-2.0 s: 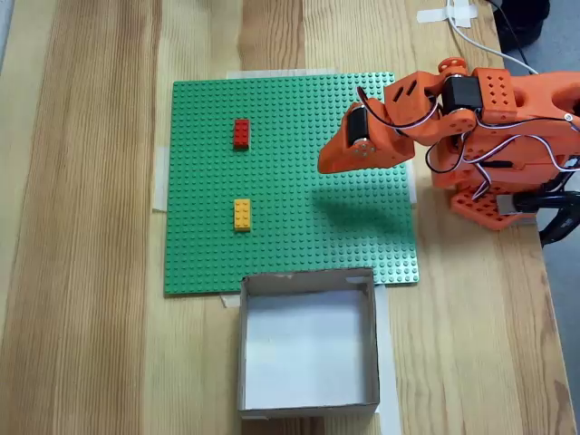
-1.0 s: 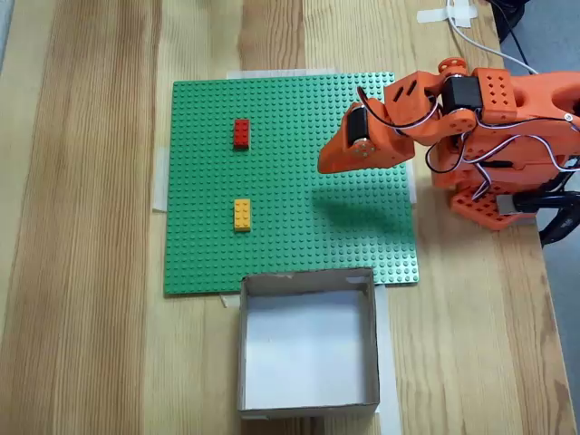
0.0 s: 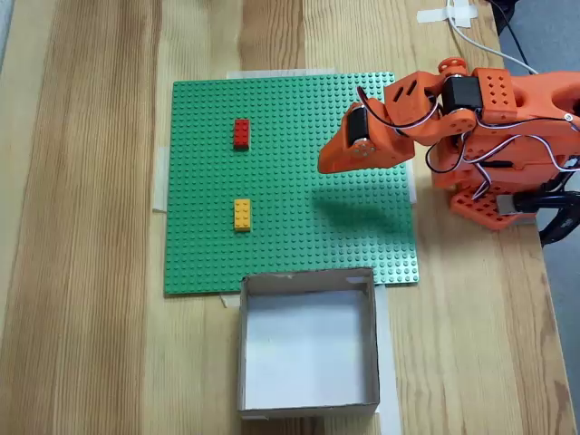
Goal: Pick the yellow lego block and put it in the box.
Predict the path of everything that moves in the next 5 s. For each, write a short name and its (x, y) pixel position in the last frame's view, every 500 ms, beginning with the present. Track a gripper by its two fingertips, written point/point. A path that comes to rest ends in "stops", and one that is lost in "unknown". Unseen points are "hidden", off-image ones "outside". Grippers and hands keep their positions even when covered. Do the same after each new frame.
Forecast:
gripper: (321, 170)/(321, 170) (321, 170)/(321, 170) (321, 170)/(321, 170) (321, 170)/(321, 170) (320, 170)/(319, 170) (320, 170)/(320, 170) (320, 166)/(320, 166) (317, 159)/(316, 158) (294, 166)/(291, 165) (276, 158)/(267, 155) (256, 172)/(245, 170)

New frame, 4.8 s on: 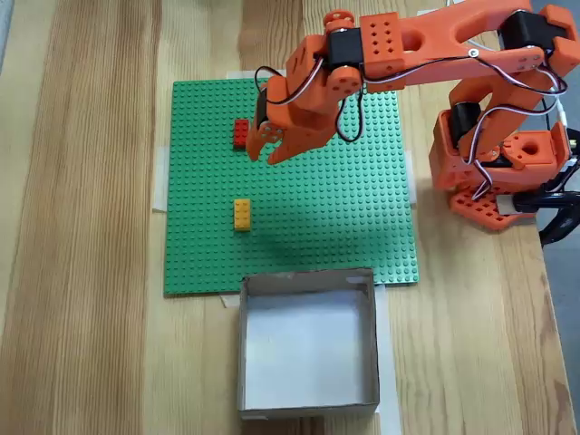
gripper: (265, 164)/(255, 161) (251, 188)/(238, 186) (247, 194)/(229, 192) (245, 195)/(225, 193) (248, 184)/(228, 182) (256, 182)/(237, 181) (265, 191)/(244, 190) (262, 199)/(238, 198) (259, 207)/(235, 206) (255, 212)/(232, 211) (254, 215)/(231, 215)

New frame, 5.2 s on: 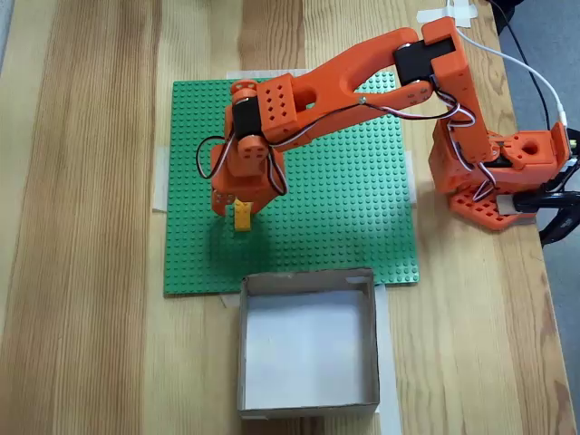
yellow lego block: (242, 215) (241, 215) (241, 215) (242, 214) (244, 209) (245, 196) (243, 187) (246, 199) (258, 227) (270, 251) (283, 270)
gripper: (253, 215)/(230, 215) (252, 212)/(230, 212) (253, 211)/(236, 211) (253, 211)/(240, 211) (259, 208)/(246, 209) (253, 192)/(239, 192) (249, 182)/(235, 182) (251, 198)/(236, 199) (261, 224)/(247, 226) (271, 246)/(257, 250) (283, 265)/(270, 270)

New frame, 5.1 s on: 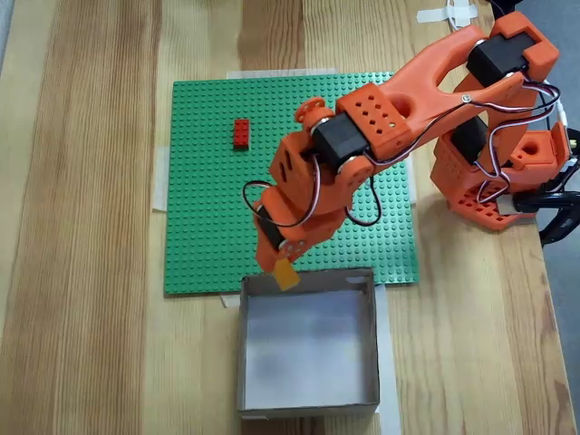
yellow lego block: (285, 274) (300, 288) (311, 297) (317, 300) (319, 301) (306, 305) (302, 302) (314, 304) (314, 304) (316, 316) (316, 324)
gripper: (284, 265)/(270, 270) (298, 282)/(286, 287) (307, 288)/(295, 295) (315, 290)/(303, 297) (316, 294)/(304, 301) (300, 295)/(287, 301) (303, 289)/(290, 295) (318, 280)/(289, 295) (330, 270)/(286, 289) (346, 262)/(304, 277) (326, 259)/(281, 270)

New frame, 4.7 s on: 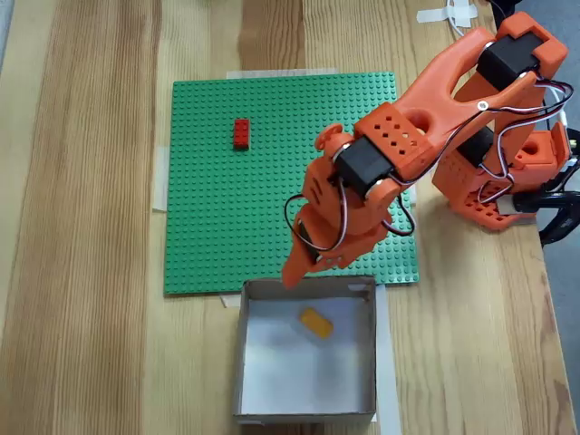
gripper: (335, 269)/(292, 283) (317, 237)/(273, 245) (307, 178)/(273, 175) (310, 164)/(286, 155) (314, 165)/(297, 155) (322, 179)/(311, 173) (328, 188)/(320, 184) (329, 187)/(329, 187) stops

